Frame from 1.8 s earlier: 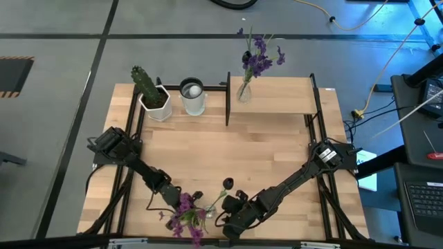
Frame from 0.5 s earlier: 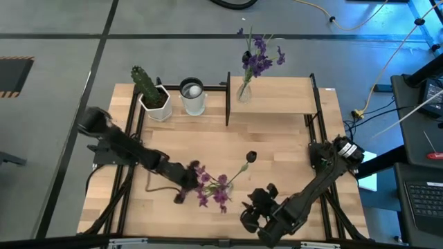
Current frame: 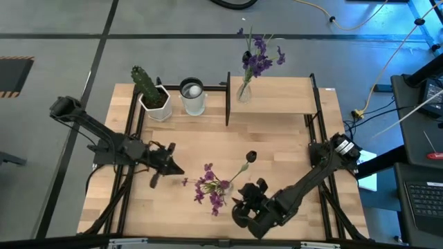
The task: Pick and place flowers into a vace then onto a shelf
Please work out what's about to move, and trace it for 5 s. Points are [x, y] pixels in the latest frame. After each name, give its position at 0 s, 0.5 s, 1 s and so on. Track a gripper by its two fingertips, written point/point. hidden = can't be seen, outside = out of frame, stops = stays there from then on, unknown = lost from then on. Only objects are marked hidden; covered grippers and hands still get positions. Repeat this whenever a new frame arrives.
glass vase with pink flowers and black tulip: [221, 186] [221, 186] [221, 186] [221, 185] [221, 184] [219, 180] [227, 155] [239, 117] [246, 96] [253, 88] [266, 83]
robot's left gripper: [185, 174]/[185, 174] [180, 171]/[180, 171] [180, 172]/[180, 172] [181, 171]/[180, 171] [181, 171]/[181, 171] [181, 171]/[181, 171] [181, 171]/[181, 171] [181, 171]/[181, 171] [178, 162]/[178, 162] [182, 146]/[182, 146] [182, 132]/[182, 132]
robot's right gripper: [233, 200]/[239, 193] [229, 198]/[239, 185] [223, 191]/[233, 178] [221, 190]/[230, 177] [224, 188]/[228, 182] [223, 189]/[227, 182] [229, 168]/[235, 161] [242, 132]/[247, 124] [224, 108]/[226, 99] [234, 105]/[236, 97] [270, 104]/[271, 95]

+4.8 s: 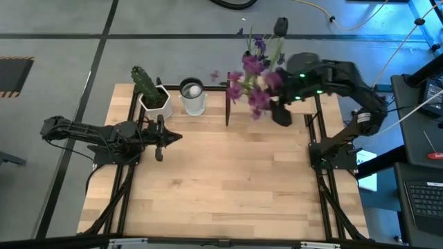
glass vase with pink flowers and black tulip: [257, 84] [279, 82] [293, 77] [294, 73] stops
robot's left gripper: [183, 137]/[183, 137] [182, 127]/[182, 127] stops
robot's right gripper: [255, 106]/[256, 98] [284, 101]/[285, 93] [290, 88]/[294, 82] [293, 82]/[298, 78] [293, 85]/[298, 81] [293, 85]/[299, 82] [293, 87]/[299, 83] [293, 88]/[300, 83] stops

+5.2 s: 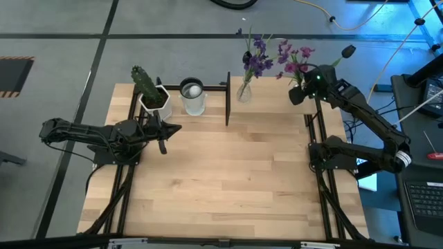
robot's left gripper: [182, 126]/[182, 126] [182, 127]/[182, 127] [182, 128]/[182, 128] [182, 128]/[182, 128] [182, 128]/[182, 128] [182, 128]/[182, 128] [182, 128]/[182, 128] [181, 125]/[181, 125] [181, 124]/[181, 124] [181, 123]/[181, 123] [170, 116]/[170, 116]
robot's right gripper: [293, 90]/[303, 86] [296, 88]/[306, 85] [298, 89]/[308, 86] [298, 91]/[309, 89] [299, 89]/[310, 87] [300, 97]/[310, 95] [294, 106]/[303, 104] [263, 127]/[263, 117] [262, 153]/[258, 142] [275, 150]/[270, 139] [280, 149]/[275, 139]

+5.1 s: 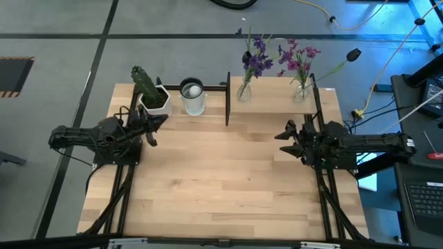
robot's right gripper: [280, 149]/[275, 138] [279, 148]/[275, 137] [277, 145]/[274, 135] [277, 145]/[274, 134] [275, 146]/[273, 136] [272, 145]/[271, 134] [272, 137]/[273, 127] [272, 142]/[272, 131] [273, 143]/[273, 132] [279, 141]/[278, 131] [278, 142]/[278, 132]

